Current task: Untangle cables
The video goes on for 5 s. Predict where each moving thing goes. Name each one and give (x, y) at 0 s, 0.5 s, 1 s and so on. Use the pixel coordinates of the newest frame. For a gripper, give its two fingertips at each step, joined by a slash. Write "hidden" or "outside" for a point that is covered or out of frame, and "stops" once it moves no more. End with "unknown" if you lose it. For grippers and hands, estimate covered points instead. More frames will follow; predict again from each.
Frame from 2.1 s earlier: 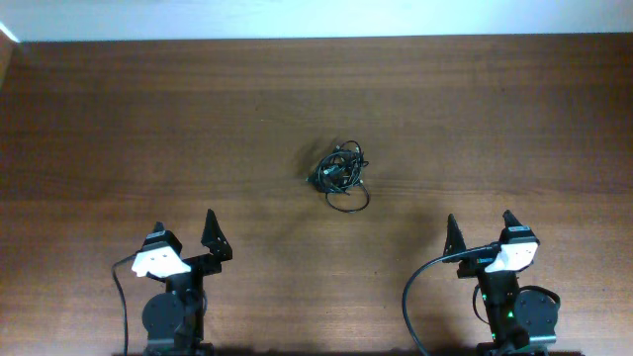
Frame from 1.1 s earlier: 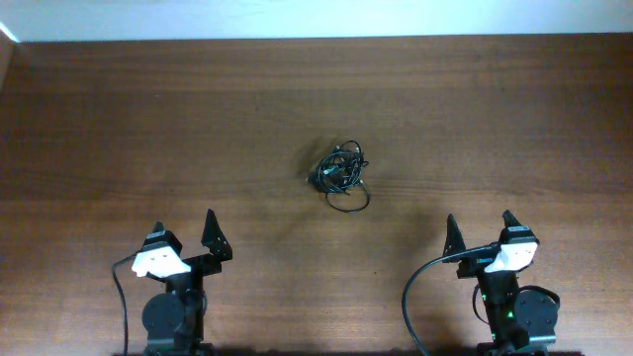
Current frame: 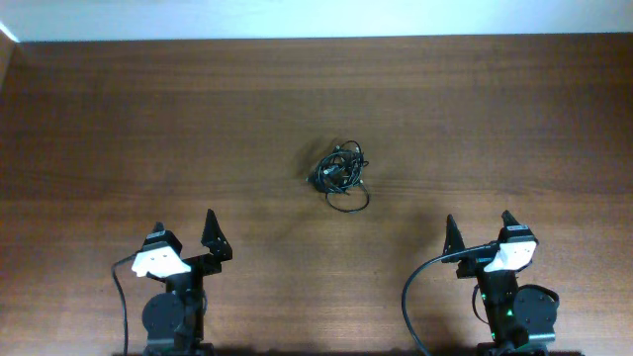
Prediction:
robot's left gripper: (162, 225)/(209, 212) (162, 225)/(209, 212) (162, 225)/(209, 212) (162, 225)/(209, 212) (162, 225)/(209, 212) (167, 213)/(220, 210) (176, 151)/(231, 151) (195, 120)/(248, 122) (203, 115)/(255, 119) (278, 143)/(312, 153) (309, 166)/(321, 170)
robot's right gripper: (451, 216)/(502, 212) (451, 216)/(502, 212) (451, 216)/(502, 212) (451, 216)/(502, 212) (451, 216)/(502, 212) (451, 216)/(502, 212) (450, 217)/(501, 212) (430, 225)/(473, 216) (435, 171)/(482, 171) (424, 166)/(467, 166) (419, 168)/(462, 171)

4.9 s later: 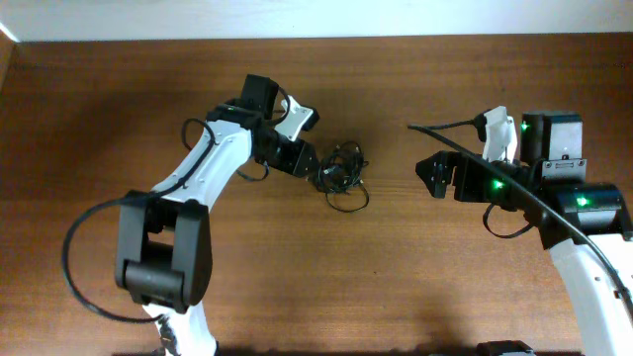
tangled black cables: (339, 174) (334, 157) (334, 146) (334, 144) (329, 144) (323, 135) (322, 127) (323, 121) (347, 123) (359, 123) (245, 133)
robot's left gripper: (302, 161)/(318, 167) (328, 173)/(328, 173) (331, 131)/(331, 131) (332, 134)/(332, 134) (331, 135)/(331, 135) (321, 128)/(321, 128) (326, 113)/(326, 113) (310, 103)/(310, 103) (352, 113)/(352, 113) (324, 122)/(324, 122) (248, 114)/(248, 114)
robot's right gripper: (419, 168)/(462, 171) (419, 169)/(462, 172) (396, 151)/(432, 155) (358, 161)/(392, 165) (357, 161)/(390, 165) (362, 151)/(383, 168) (343, 125)/(348, 136) (362, 109)/(367, 130) (367, 113)/(369, 122) (389, 140)/(389, 141) (451, 171)/(451, 171)

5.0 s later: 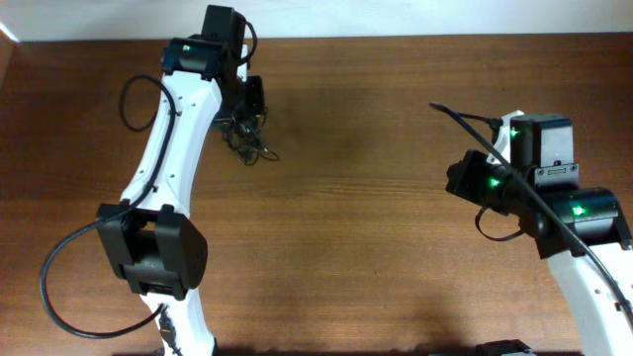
tangled black cables: (245, 133) (334, 151) (337, 189) (337, 184) (337, 166) (345, 150) (348, 162) (355, 156) (307, 147) (299, 165) (338, 138)
robot's left gripper: (248, 114)/(248, 114) (315, 120)/(326, 122) (304, 135)/(331, 141) (297, 181)/(314, 182) (325, 147)/(325, 147) (361, 95)/(361, 95) (365, 93)/(365, 93) (363, 95)/(363, 95) (315, 91)/(315, 91) (292, 119)/(292, 119) (335, 90)/(335, 90)
robot's right gripper: (451, 171)/(451, 171) (436, 165)/(446, 170) (429, 164)/(445, 172) (428, 164)/(446, 172) (425, 159)/(447, 170) (415, 142)/(435, 152) (378, 144)/(392, 151) (381, 149)/(386, 149) (410, 170)/(410, 170) (466, 193)/(466, 193) (405, 142)/(420, 147)

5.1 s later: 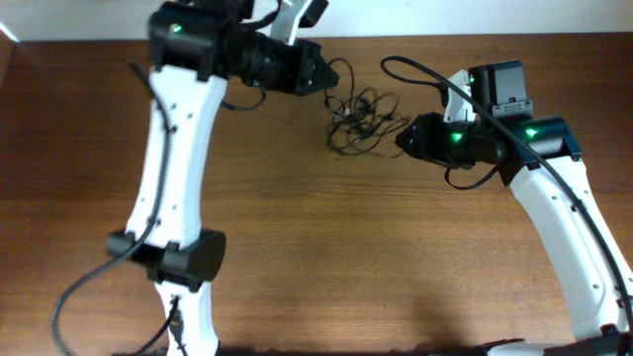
tangled black cables: (360, 119) (341, 128) (323, 132) (323, 128) (323, 120) (321, 115) (330, 122) (341, 144) (326, 173) (348, 182) (351, 184)
robot's left gripper: (336, 80)/(336, 80) (335, 73)/(335, 73) (336, 70)/(336, 70) (340, 70)/(340, 70) (337, 23)/(337, 23) (338, 17)/(338, 17) (323, 34)/(323, 34) (181, 80)/(181, 80) (174, 82)/(174, 82) (180, 79)/(180, 79) (246, 116)/(292, 120)
robot's right gripper: (399, 139)/(416, 145) (356, 139)/(373, 143) (351, 147)/(364, 152) (362, 140)/(376, 144) (354, 122)/(369, 124) (343, 106)/(352, 109) (388, 134)/(388, 134) (521, 154)/(521, 154) (536, 161)/(537, 161) (535, 160)/(535, 160) (430, 159)/(473, 174)

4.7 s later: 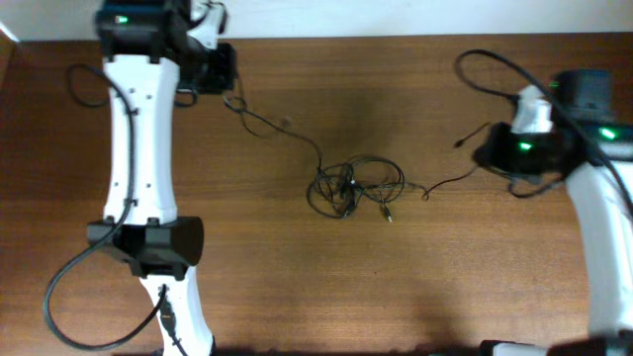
tangled black cables: (349, 183) (352, 185) (352, 183) (352, 183) (352, 183) (349, 167) (344, 152) (331, 161) (319, 174) (316, 178) (314, 185)
robot's left gripper: (228, 85)/(228, 85) (242, 100)/(290, 106) (280, 92)/(317, 87) (322, 156)/(337, 162) (340, 175)/(362, 190) (351, 94)/(351, 94) (348, 75)/(348, 75) outside outside outside outside
robot's right gripper: (475, 155)/(475, 155) (440, 141)/(486, 155) (441, 141)/(487, 155) (440, 141)/(487, 155) (440, 142)/(486, 156) (440, 142)/(486, 156) (411, 119)/(445, 128) (398, 118)/(432, 127) (368, 126)/(401, 131) (331, 139)/(355, 146) (310, 164)/(318, 168)

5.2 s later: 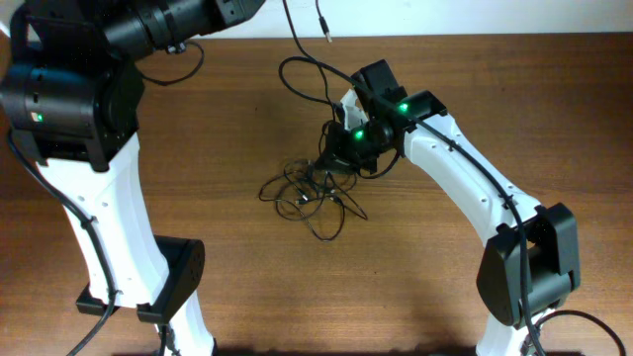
tangled black cables: (313, 188) (308, 190) (306, 198) (306, 198) (302, 200) (299, 203) (300, 205) (301, 206) (302, 204) (311, 191) (318, 180)
robot's left gripper: outside outside outside outside outside (199, 97)/(199, 97) (238, 157)/(271, 162) (183, 126)/(183, 126) (143, 126)/(148, 123) (142, 126)/(149, 123) (161, 123)/(163, 122)
robot's right gripper: (317, 166)/(317, 166) (332, 138)/(352, 144) (310, 150)/(338, 162) (298, 182)/(326, 199) (306, 227)/(306, 227) (345, 178)/(351, 180) (346, 180)/(364, 184) (313, 204)/(334, 194) (281, 244)/(299, 223) (292, 233)/(292, 233) (341, 136)/(341, 136)

